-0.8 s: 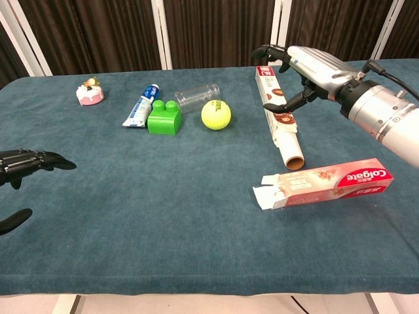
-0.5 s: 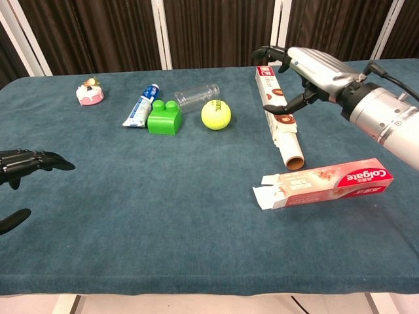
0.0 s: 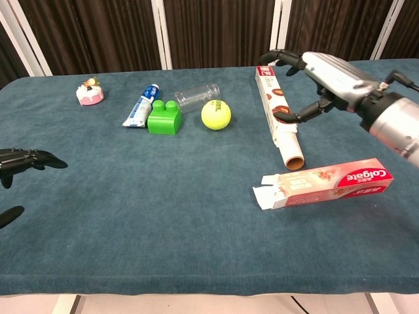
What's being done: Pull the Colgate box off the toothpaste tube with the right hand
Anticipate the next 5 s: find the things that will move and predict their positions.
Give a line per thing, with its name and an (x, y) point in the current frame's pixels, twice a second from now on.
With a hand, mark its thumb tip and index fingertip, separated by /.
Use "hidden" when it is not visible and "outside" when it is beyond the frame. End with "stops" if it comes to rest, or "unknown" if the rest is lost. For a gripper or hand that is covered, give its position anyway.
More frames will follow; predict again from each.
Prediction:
pink and red Colgate box: (329, 183) (329, 183) (329, 183) (329, 183) (332, 183) (342, 170) (359, 161) (387, 153) (412, 120) (413, 117) (394, 148)
pink toothpaste tube: hidden hidden hidden hidden hidden hidden (340, 168) (341, 178) (342, 191) (342, 194) (342, 194)
left robot hand: (24, 208)/(67, 166) (8, 191)/(33, 146) (0, 184)/(20, 139) (0, 188)/(24, 144) (0, 192)/(31, 150) (0, 194)/(35, 154) (0, 195)/(37, 155) (0, 197)/(38, 157) (0, 198)/(40, 159) stops
right robot hand: (274, 114)/(261, 61) (336, 149)/(315, 92) (363, 180)/(336, 126) (356, 197)/(328, 154) (349, 198)/(330, 166) (355, 184)/(341, 156) (379, 170)/(359, 143) (412, 157)/(393, 130) outside outside (414, 168)/(395, 135)

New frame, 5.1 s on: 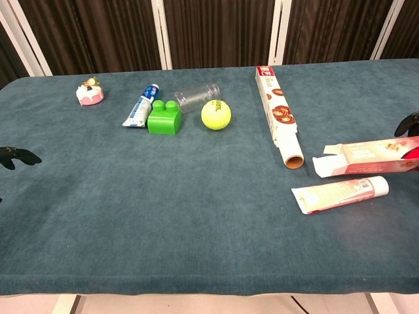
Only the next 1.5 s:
left robot hand: (1, 200)/(41, 161) (0, 197)/(38, 157) (0, 184)/(22, 140) (0, 167)/(1, 118)
right robot hand: (414, 168)/(395, 135) (417, 151)/(404, 101) (418, 141)/(410, 81) outside

